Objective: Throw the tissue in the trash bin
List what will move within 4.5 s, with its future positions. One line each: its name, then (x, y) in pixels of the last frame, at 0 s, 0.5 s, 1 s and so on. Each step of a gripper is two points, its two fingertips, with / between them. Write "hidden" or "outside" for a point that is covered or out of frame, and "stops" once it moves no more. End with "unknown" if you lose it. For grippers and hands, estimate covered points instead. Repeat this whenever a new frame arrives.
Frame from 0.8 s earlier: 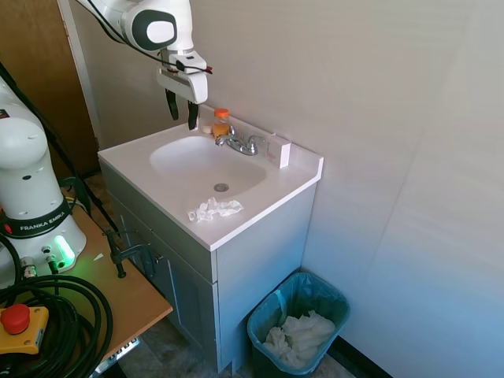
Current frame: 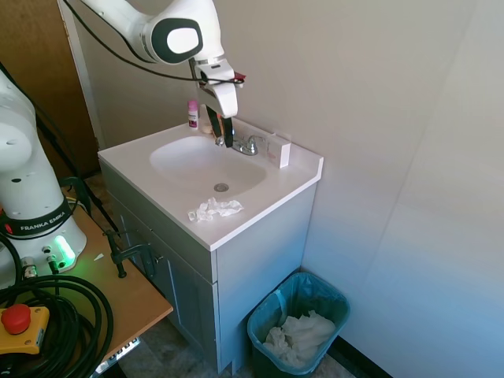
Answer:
crumpled white tissue: (215, 209) (215, 210) (215, 211) (215, 212) (215, 210) (224, 198) (259, 201) (297, 234) (309, 284) (305, 330)
white robot gripper with black fingers: (218, 139)/(229, 147) (215, 164)/(225, 176) (213, 189)/(221, 204) (213, 202)/(220, 219) (218, 205)/(222, 215) (228, 198)/(230, 202) (261, 200)/(262, 204) (299, 232)/(300, 237) (314, 248)/(316, 257) (316, 243)/(318, 260)

